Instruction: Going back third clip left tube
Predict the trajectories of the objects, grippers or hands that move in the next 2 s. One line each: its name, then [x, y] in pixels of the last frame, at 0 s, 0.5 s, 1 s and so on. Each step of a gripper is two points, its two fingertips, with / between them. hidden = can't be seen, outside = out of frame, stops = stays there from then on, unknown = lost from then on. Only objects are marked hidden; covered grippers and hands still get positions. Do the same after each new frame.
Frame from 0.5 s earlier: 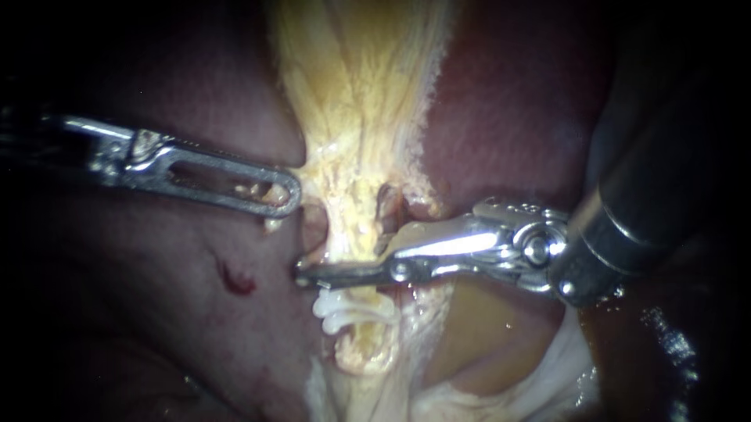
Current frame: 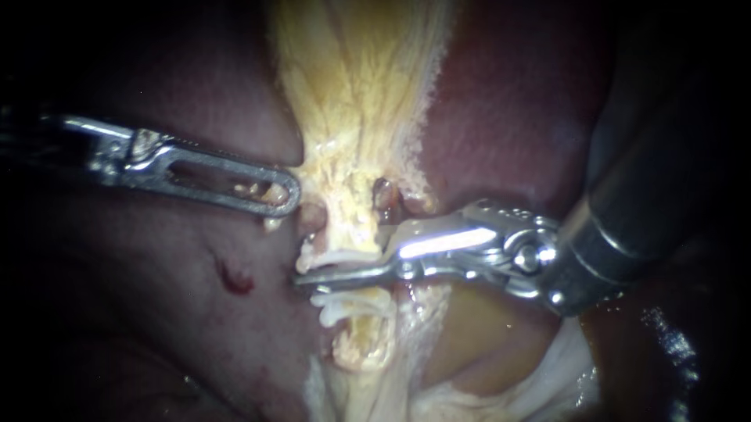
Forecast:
left gripper: [299, 191]/[292, 199] [299, 191]/[292, 199] [298, 191]/[291, 199] [306, 192]/[299, 200] [339, 196]/[331, 204]
right gripper: [311, 244]/[293, 281] [319, 220]/[308, 278] [387, 207]/[387, 278] [444, 196]/[447, 271] [454, 193]/[459, 271]

